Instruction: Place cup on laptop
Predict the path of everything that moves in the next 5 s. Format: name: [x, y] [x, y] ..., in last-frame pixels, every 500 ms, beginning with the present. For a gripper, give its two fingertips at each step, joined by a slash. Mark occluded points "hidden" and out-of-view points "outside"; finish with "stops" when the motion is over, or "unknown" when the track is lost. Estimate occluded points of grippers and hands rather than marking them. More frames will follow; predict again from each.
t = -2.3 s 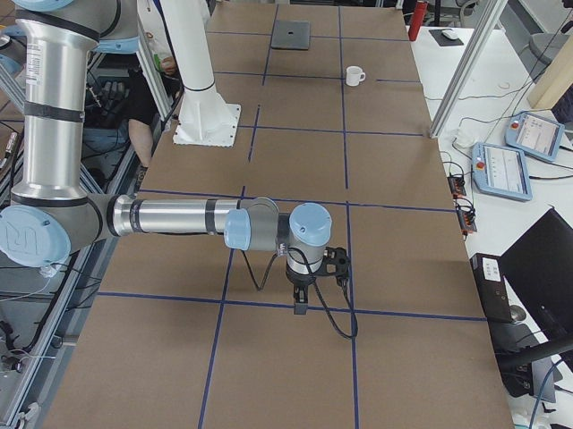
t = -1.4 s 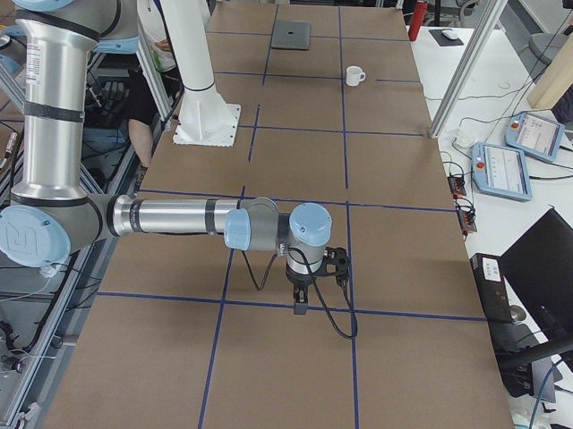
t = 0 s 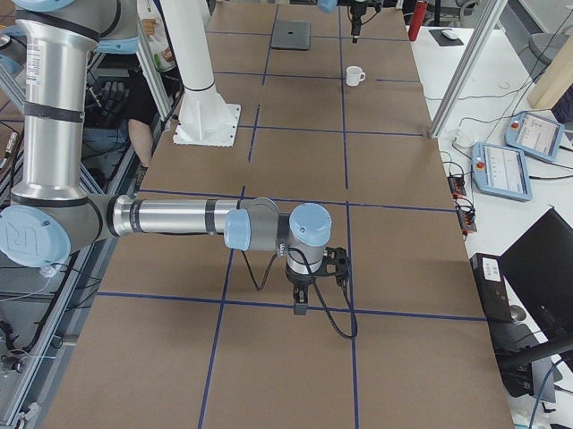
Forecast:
white cup: [355, 76] [355, 76] [354, 75] [352, 70] [350, 66] [344, 59] [322, 39] [298, 26] [293, 24] stops
robot's left gripper: [351, 38]/[353, 45] [361, 58]/[364, 66] [360, 71]/[363, 79] [359, 77]/[360, 83] [360, 78]/[360, 80] [353, 63]/[353, 65] [328, 45]/[328, 46] [304, 32]/[304, 34] [299, 31]/[298, 32] stops

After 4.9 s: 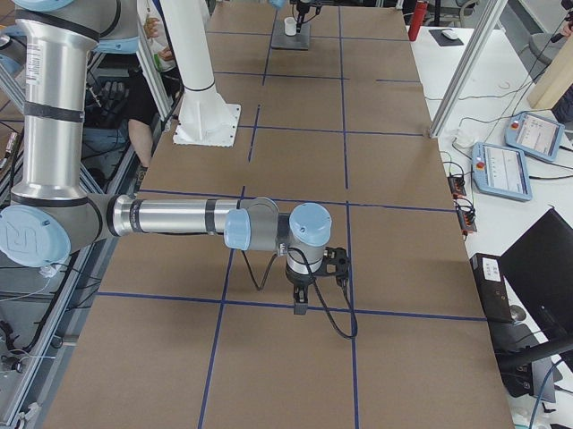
robot's left gripper: [297, 33]/[297, 35] [298, 31]/[296, 37] [309, 7]/[305, 15] outside stops

